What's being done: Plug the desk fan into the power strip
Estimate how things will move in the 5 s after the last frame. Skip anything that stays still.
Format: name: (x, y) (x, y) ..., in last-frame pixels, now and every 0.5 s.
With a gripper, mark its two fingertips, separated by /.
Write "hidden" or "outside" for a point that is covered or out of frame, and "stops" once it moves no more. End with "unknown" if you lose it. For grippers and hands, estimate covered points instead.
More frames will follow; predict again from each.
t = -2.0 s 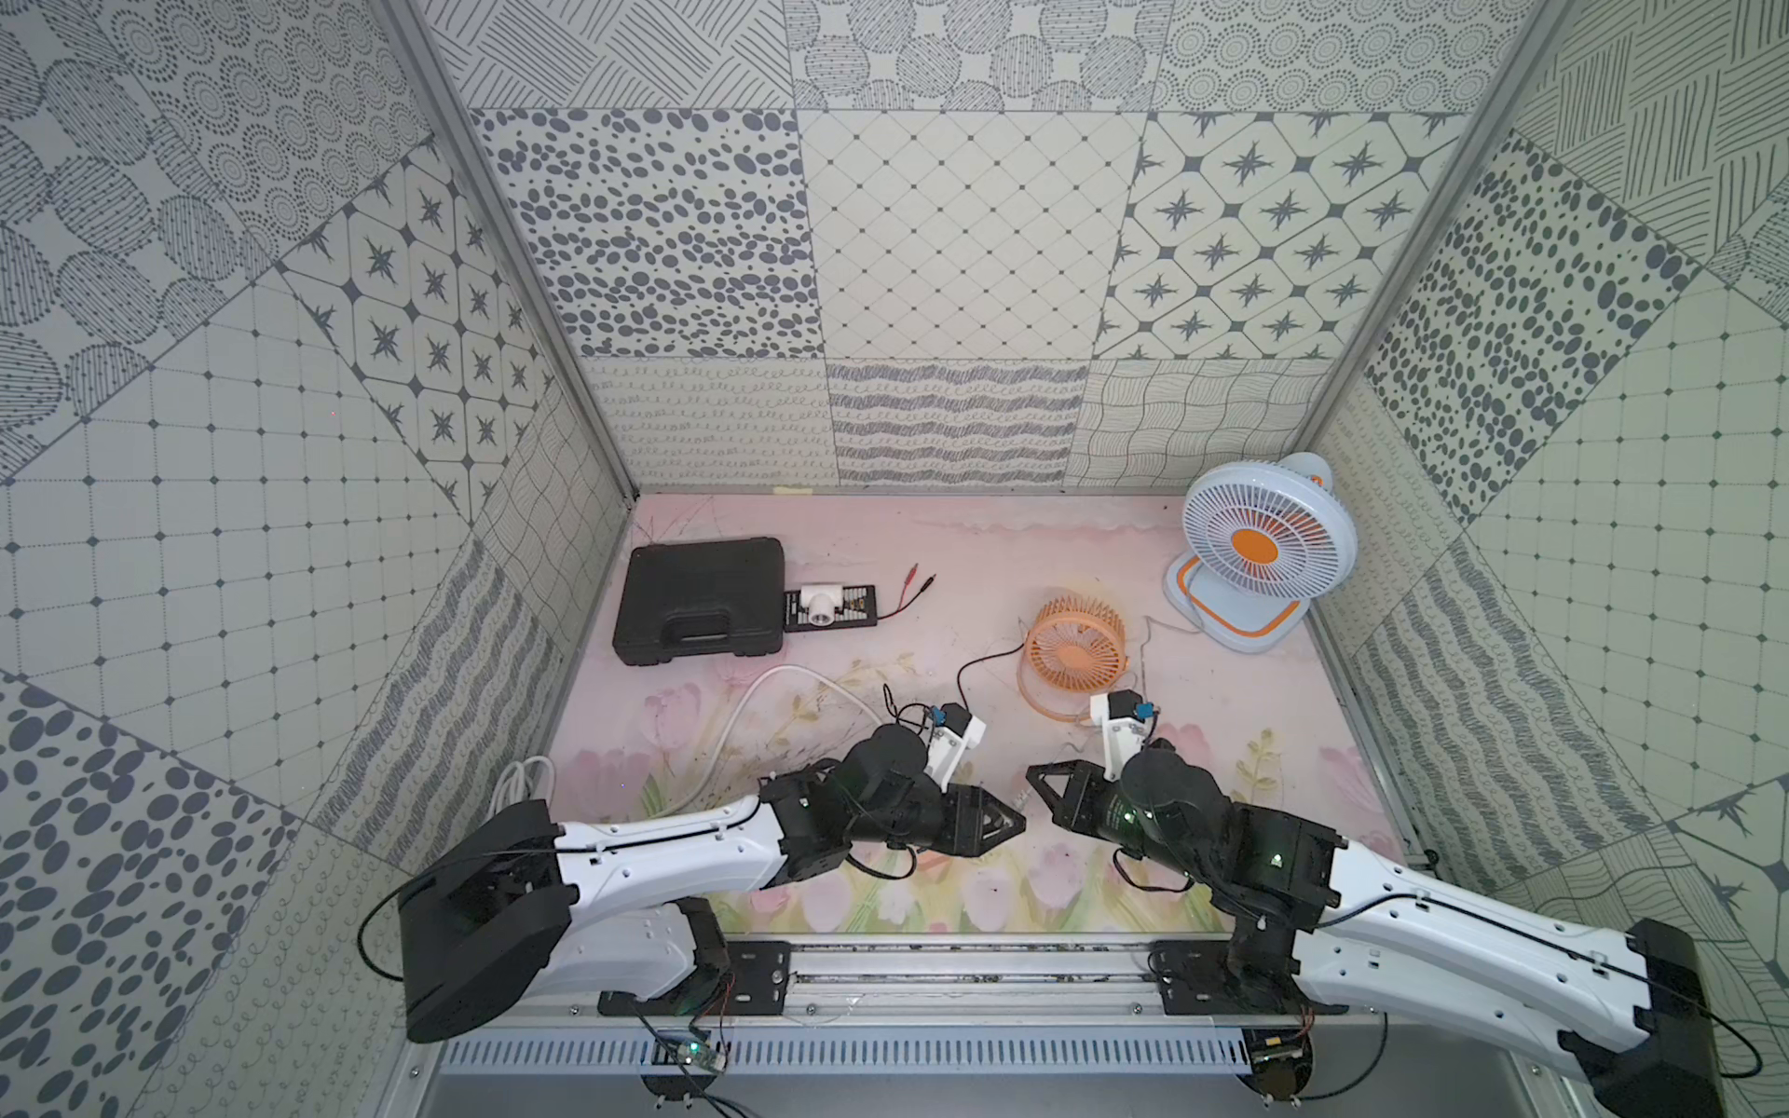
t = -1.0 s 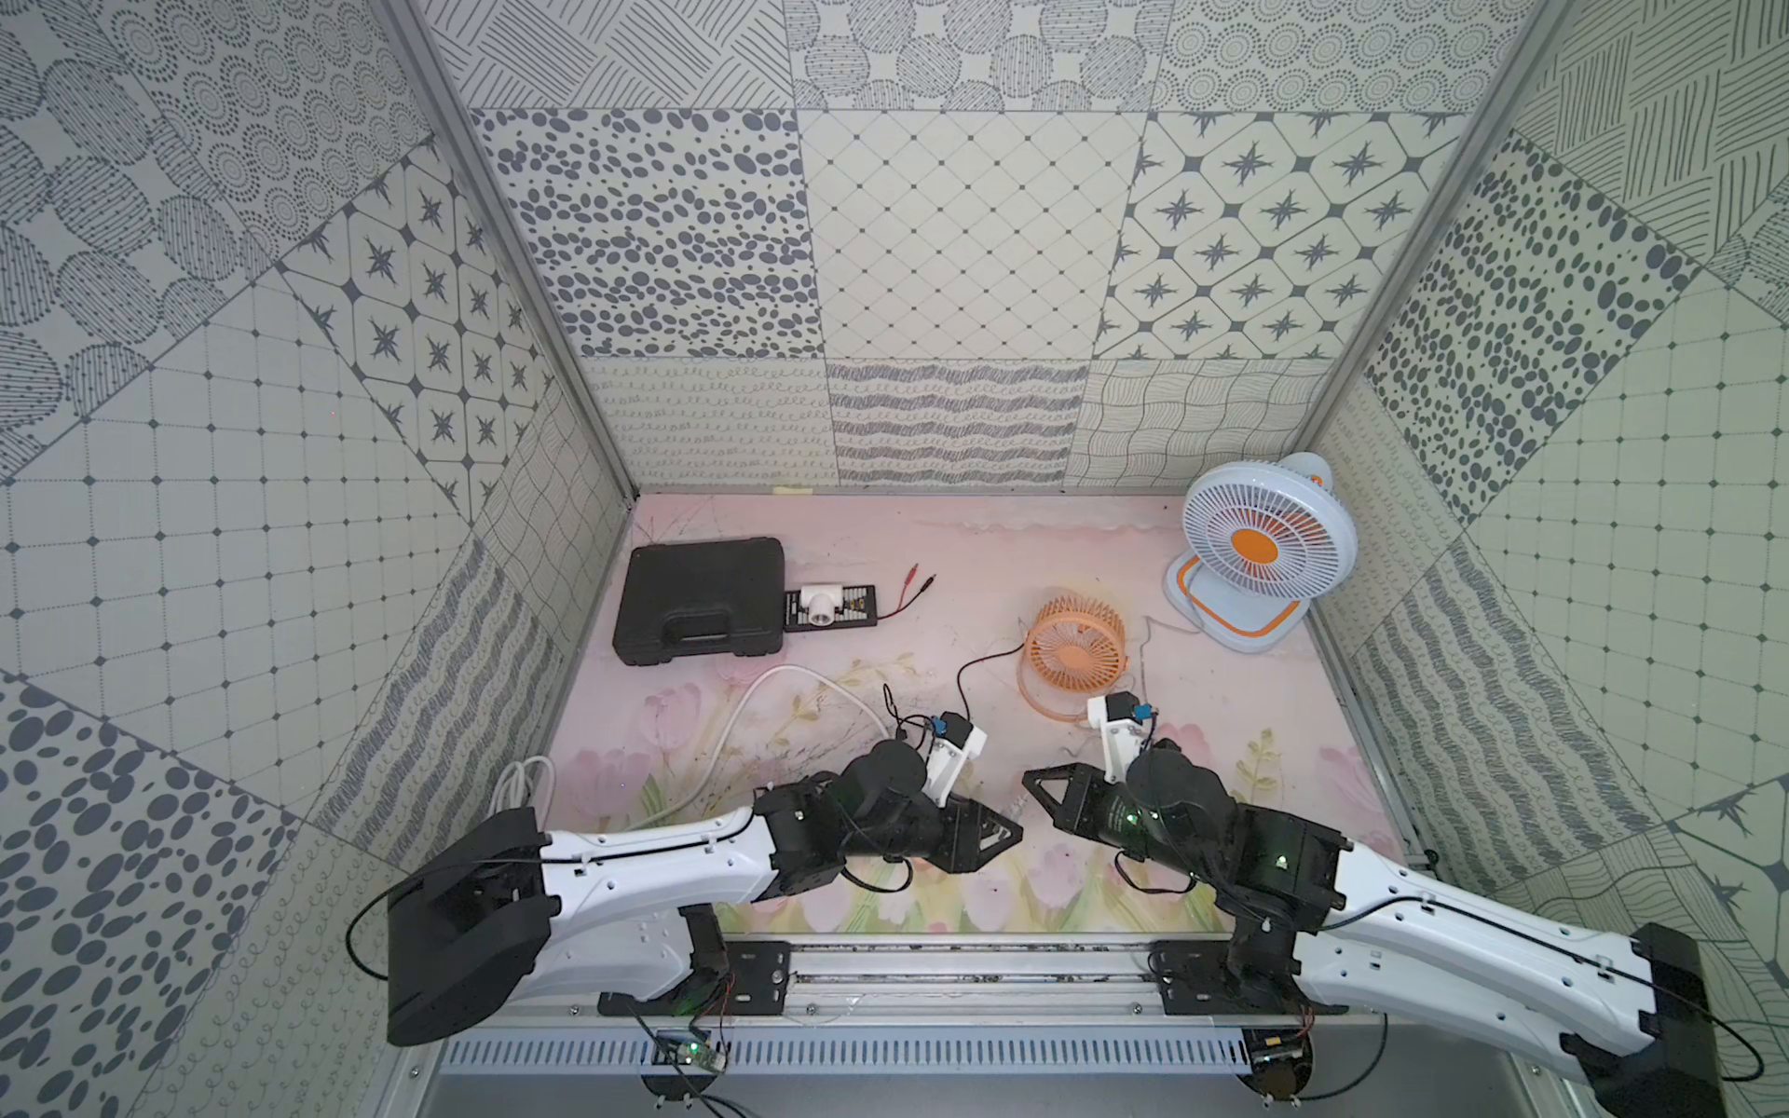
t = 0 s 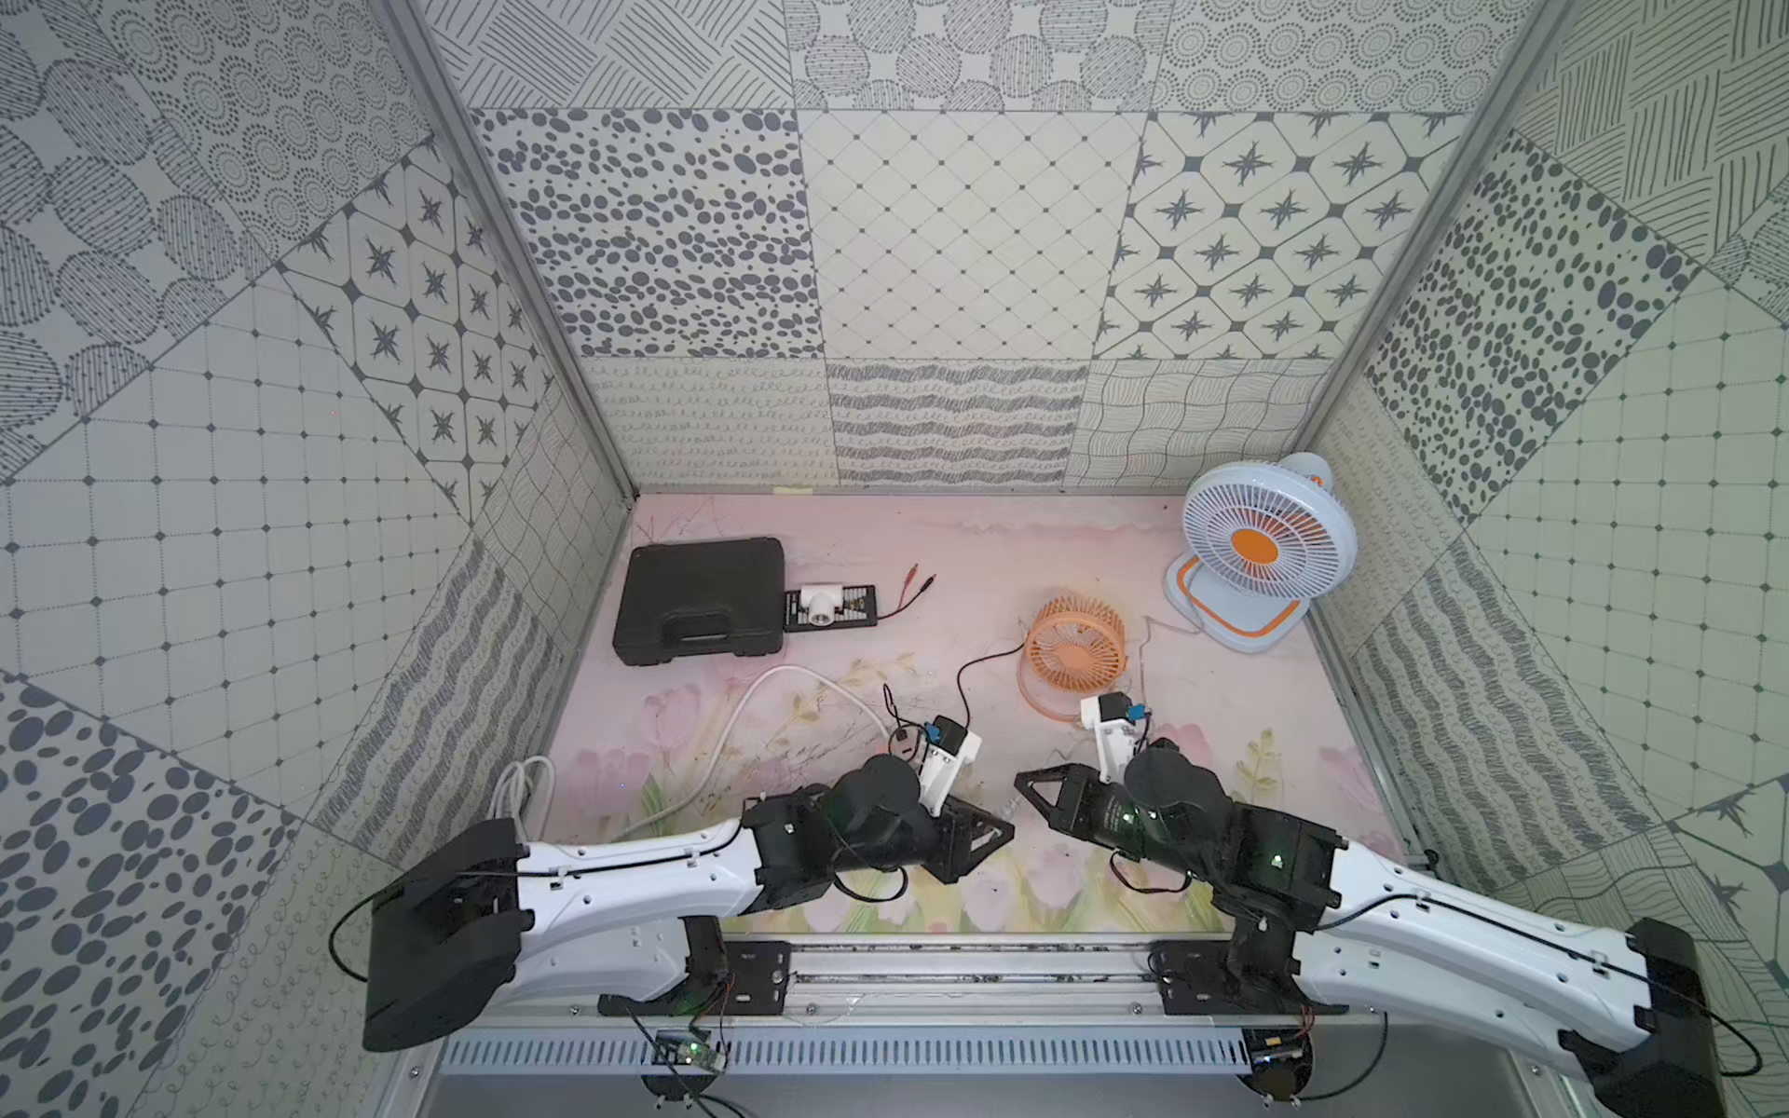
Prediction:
robot's left gripper: (998, 824)/(1012, 832) (998, 821)/(1013, 831) (1008, 823)/(1024, 839) (1001, 824)/(1017, 840) (996, 827)/(1012, 844) (988, 826)/(1008, 848) (948, 781)/(1001, 820) (842, 760)/(896, 759) (846, 808)/(877, 799) (879, 825)/(905, 815) (890, 822)/(911, 813)
robot's right gripper: (1017, 778)/(1020, 779) (1009, 774)/(1036, 786) (1015, 814)/(1038, 818) (1010, 825)/(1025, 827) (1002, 828)/(1012, 829) (997, 828)/(1005, 829) (1007, 805)/(1015, 806) (979, 798)/(989, 796) (960, 805)/(970, 801) (948, 791)/(958, 787) (940, 793)/(949, 789)

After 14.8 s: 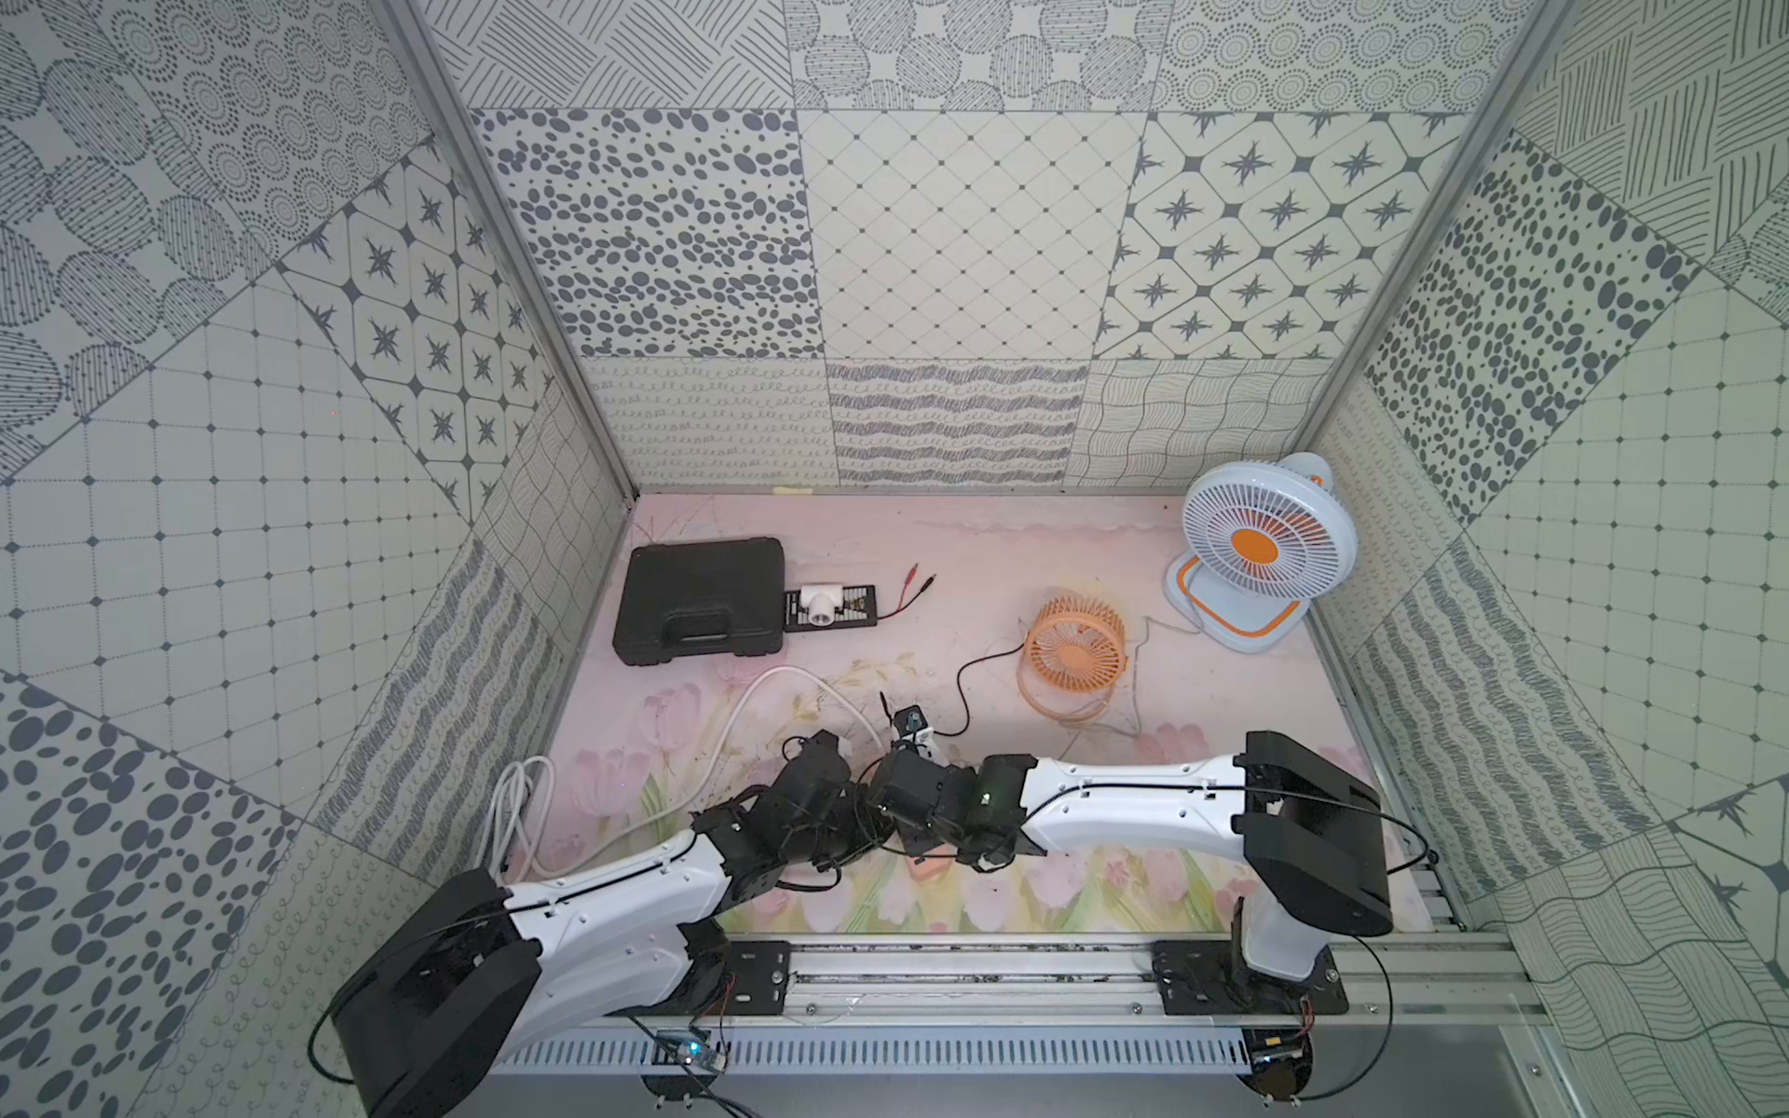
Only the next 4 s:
robot's left gripper: (890, 825)/(901, 818) (890, 825)/(902, 818) (891, 824)/(903, 817) (873, 801)/(911, 783) (782, 666)/(848, 648) (699, 692)/(764, 674) (721, 673)/(785, 664) (726, 662)/(790, 655) (727, 659)/(791, 653)
robot's right gripper: (911, 808)/(920, 804) (911, 809)/(921, 805) (908, 823)/(932, 812) (963, 789)/(1034, 761) (1190, 666)/(1268, 693) (1200, 659)/(1269, 682) (1146, 637)/(1212, 642) stops

